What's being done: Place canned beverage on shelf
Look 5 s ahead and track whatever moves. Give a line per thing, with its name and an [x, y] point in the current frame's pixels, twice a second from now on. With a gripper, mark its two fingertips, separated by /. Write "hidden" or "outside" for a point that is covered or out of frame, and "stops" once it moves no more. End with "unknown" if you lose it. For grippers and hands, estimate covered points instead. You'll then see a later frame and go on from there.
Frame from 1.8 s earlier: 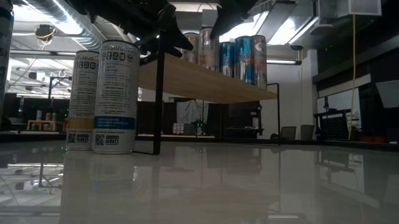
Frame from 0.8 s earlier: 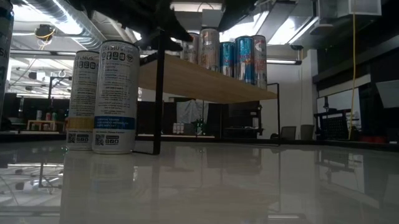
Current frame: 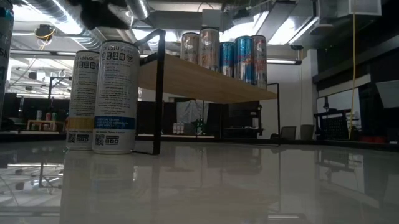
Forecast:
white Celsius can with yellow band: [84, 101] [84, 101] [84, 101] [85, 101] [85, 101] [82, 98] [71, 84] [75, 50] [106, 9] [140, 12] [175, 26]
robot's left gripper: [132, 26]/[129, 6] [97, 52]/[90, 37] [95, 64]/[88, 55] [97, 80]/[89, 77] [95, 87]/[89, 86] [94, 87]/[87, 86] [80, 77]/[72, 70] [80, 42]/[72, 26] outside outside [169, 22]/[179, 12]

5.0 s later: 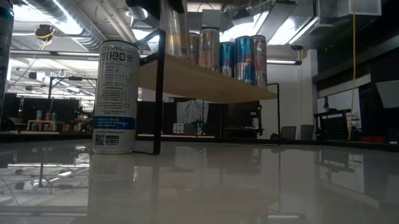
robot's left gripper: [169, 22]/[179, 12] [170, 29]/[182, 19] [170, 29]/[183, 17] [174, 21]/[187, 7] [175, 17]/[186, 3] [175, 18]/[187, 6] [172, 19]/[187, 9] [172, 19]/[188, 8] [171, 19]/[190, 5] [173, 14]/outside outside

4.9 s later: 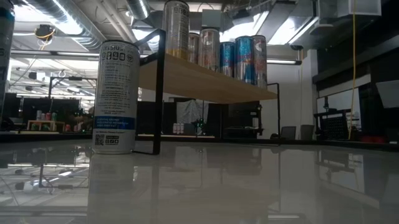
robot's left gripper: outside outside outside outside outside outside [120, 7]/outside [129, 20]/[131, 5] stops
robot's right gripper: outside outside/[186, 7] outside/[185, 12] [163, 8]/[180, 22] [164, 8]/[173, 18] outside/[168, 14] outside/[168, 5] outside/[167, 6] outside/[166, 12] outside/[167, 12] outside

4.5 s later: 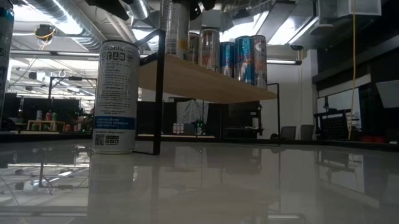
robot's right gripper: outside/[167, 12] outside outside outside/[216, 9] outside/[206, 15] [176, 0]/[195, 23] [175, 5]/[194, 26] [172, 5]/[189, 27] [168, 12]/[182, 30] [166, 9]/[171, 24] outside/[176, 13]

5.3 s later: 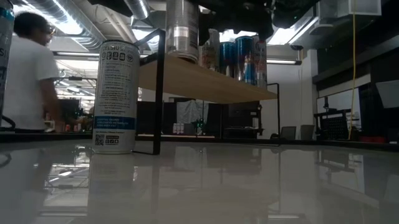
robot's right gripper: outside/[176, 14] outside/[175, 17] outside/[175, 17] outside/[175, 16] outside/[174, 17] outside/[174, 18] outside/[173, 21] outside/[181, 13] outside/[192, 11] outside/[199, 9] outside/[208, 12]

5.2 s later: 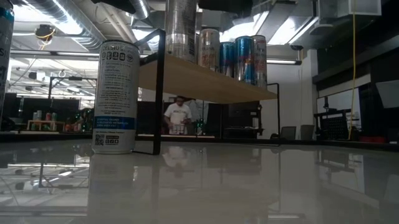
robot's right gripper: outside/[202, 6] outside/[202, 16] outside/[189, 23] [167, 8]/[187, 29] [165, 6]/[176, 21] outside/[171, 15] outside/[171, 13] [174, 5]/[172, 22] [174, 5]/[173, 23] [174, 5]/[173, 23] [175, 2]/[172, 26]

